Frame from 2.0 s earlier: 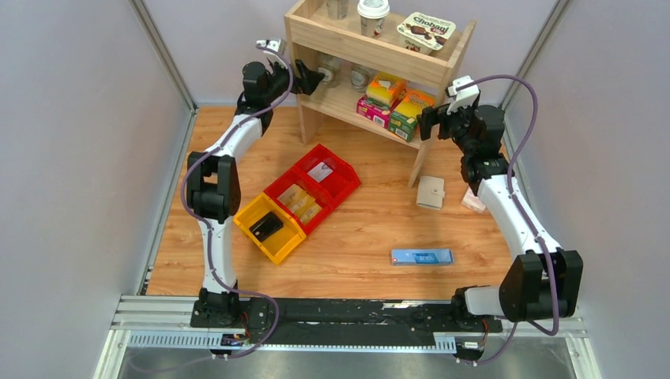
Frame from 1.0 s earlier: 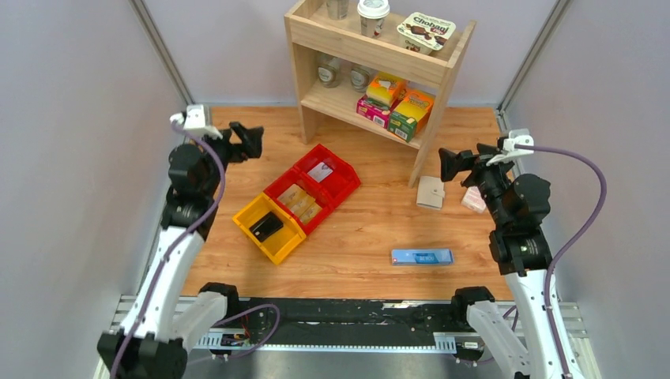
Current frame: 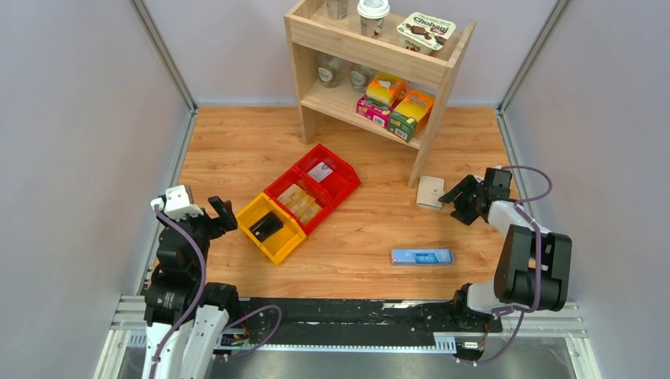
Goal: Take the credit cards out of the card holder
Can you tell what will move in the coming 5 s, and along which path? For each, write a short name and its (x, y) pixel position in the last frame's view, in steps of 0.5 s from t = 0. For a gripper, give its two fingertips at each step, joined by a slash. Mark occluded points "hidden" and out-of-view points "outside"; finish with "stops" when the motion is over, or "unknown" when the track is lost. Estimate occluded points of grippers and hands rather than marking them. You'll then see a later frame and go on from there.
beige card holder: (430, 193) (430, 193) (426, 190) (424, 190) (415, 198) (374, 225) (361, 234) stops
red and yellow bins: (298, 202) (298, 202) (298, 202) (298, 202) (298, 202) (298, 202) (298, 202) (298, 202) (297, 200) (288, 193) (282, 191)
robot's left gripper: (196, 210)/(228, 201) (195, 210)/(228, 201) (194, 211)/(226, 201) (195, 211)/(227, 201) (209, 212)/(240, 204) (249, 220)/(274, 212) (286, 228)/(312, 225) (314, 226)/(340, 226) (322, 220)/(348, 224) (308, 204)/(334, 208) (298, 209)/(324, 207)
robot's right gripper: (440, 198)/(450, 211) (436, 195)/(442, 202) (435, 194)/(436, 197) (432, 194)/(433, 197) (426, 201)/(426, 201) (381, 232)/(381, 232) (370, 240)/(370, 240) (372, 230)/(396, 231) (379, 223)/(406, 223) (364, 229)/(382, 225) (357, 237)/(367, 234)

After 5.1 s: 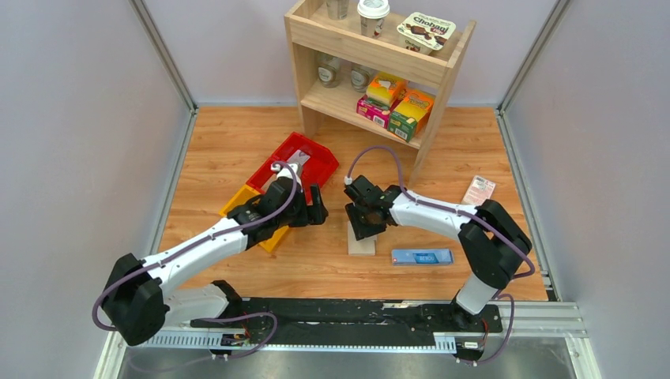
beige card holder: (362, 238) (355, 240) (346, 243) (349, 240) (352, 237) (350, 243) (352, 245) stops
robot's left gripper: (301, 215)/(327, 212) (314, 231)/(339, 228) (328, 230)/(352, 229) (328, 236)/(350, 237) (323, 226)/(349, 225) (315, 225)/(340, 222) (324, 230)/(348, 229) (330, 231)/(354, 230) (338, 231)/(362, 229) (360, 226)/(381, 225) (374, 222)/(394, 221)
robot's right gripper: (358, 238)/(367, 235) (365, 236)/(365, 236) (352, 239)/(352, 239) (366, 232)/(366, 232) (363, 215)/(363, 215) (358, 218)/(358, 218) (386, 225)/(386, 225) (391, 233)/(391, 233) (390, 234)/(390, 234) (385, 230)/(394, 231) (387, 225)/(394, 225)

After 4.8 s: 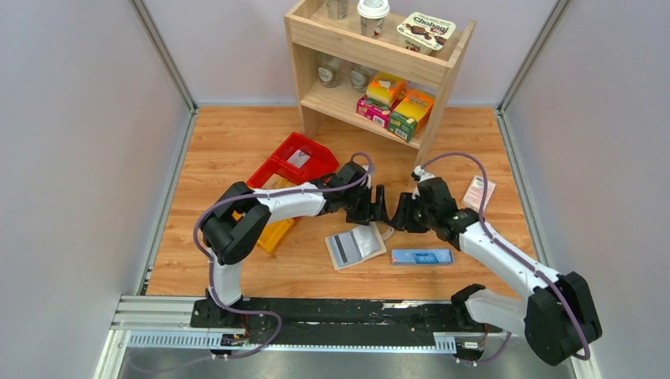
robot's left gripper: (370, 224)/(391, 223) (366, 212)/(387, 209) (337, 210)/(358, 209) (323, 230)/(343, 231) (328, 239)/(346, 240) (328, 245)/(342, 246) (331, 245)/(340, 245) (335, 245)/(341, 245) (334, 243)/(344, 244) (336, 224)/(348, 225) (327, 232)/(340, 232)
robot's right gripper: (391, 224)/(400, 224) (373, 235)/(375, 235) (372, 238)/(374, 238) (352, 232)/(355, 232) (357, 244)/(360, 244) (353, 245)/(357, 246) (353, 243)/(354, 243) (353, 243)/(354, 243) (357, 242)/(357, 242) (359, 237)/(359, 237) (357, 228)/(360, 229)

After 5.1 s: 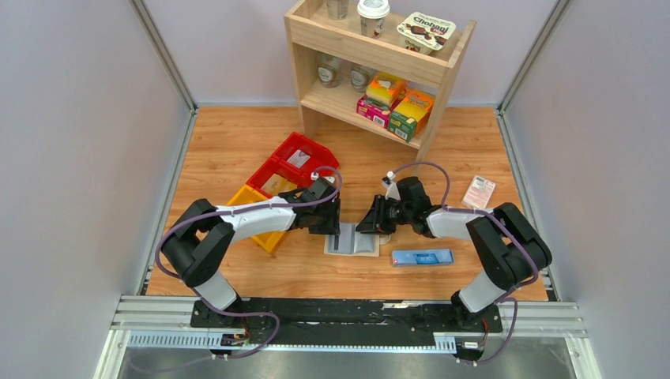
silver credit card: (342, 239) (344, 238) (347, 236) (349, 236) (351, 236) (352, 236) (354, 236) stops
robot's left gripper: (328, 232)/(340, 232) (331, 231)/(342, 231) (336, 236)/(341, 236) (338, 237)/(340, 237) (340, 237)/(341, 237) (342, 236)/(343, 236) (339, 236)/(344, 235) (349, 231)/(352, 231) stops

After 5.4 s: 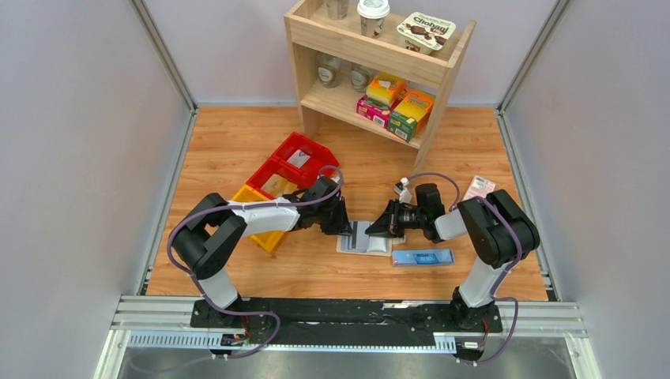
silver credit card: (359, 236) (359, 235) (362, 236) (362, 235) (362, 234) (364, 234) (367, 235) (369, 235) (376, 233) (384, 223) (370, 205)
robot's left gripper: (351, 233)/(353, 233) (350, 233)/(352, 233) (351, 233)/(352, 232) (353, 230)/(357, 229) (354, 231)/(356, 230) (353, 231)/(354, 230) (353, 230)/(354, 230) (353, 231)/(354, 230) (353, 230)/(354, 230) (344, 222)/(355, 220) (322, 191)/(341, 182)
robot's right gripper: (366, 231)/(366, 231) (366, 230)/(366, 230) (370, 230)/(370, 230) (370, 230)/(370, 230) (369, 228)/(370, 229) (372, 231)/(372, 231) (376, 230)/(376, 230) (373, 230)/(374, 232) (381, 230)/(381, 230) (392, 213)/(392, 213) (373, 208)/(373, 208)

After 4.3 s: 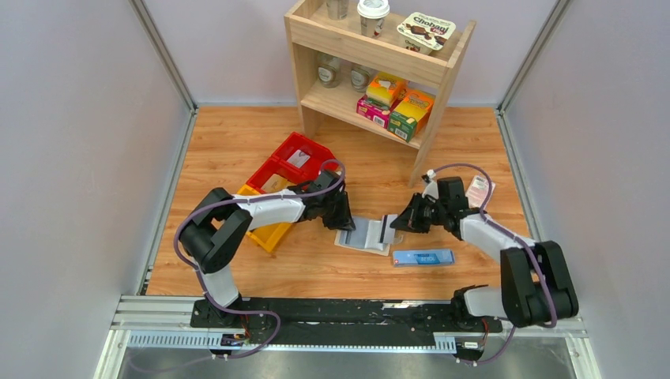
silver credit card: (388, 229) (374, 211) (354, 207) (333, 215) (335, 207) (324, 188) (307, 165) stops
robot's left gripper: (350, 228)/(355, 227) (329, 196)/(350, 189) (325, 201)/(341, 187) (335, 204)/(346, 191) (340, 198)/(340, 198) (317, 180)/(317, 180) (300, 156)/(300, 156) (299, 157)/(299, 157) (296, 150)/(297, 149) (288, 155)/(296, 146) (283, 147)/(295, 139)
robot's right gripper: (391, 224)/(391, 224) (375, 208)/(375, 208) (360, 208)/(360, 208) (349, 209)/(349, 209) (345, 216)/(352, 207) (367, 204)/(394, 192) (365, 212)/(390, 203) (367, 211)/(392, 202) (370, 210)/(396, 201) (370, 213)/(395, 205) (362, 219)/(387, 211)

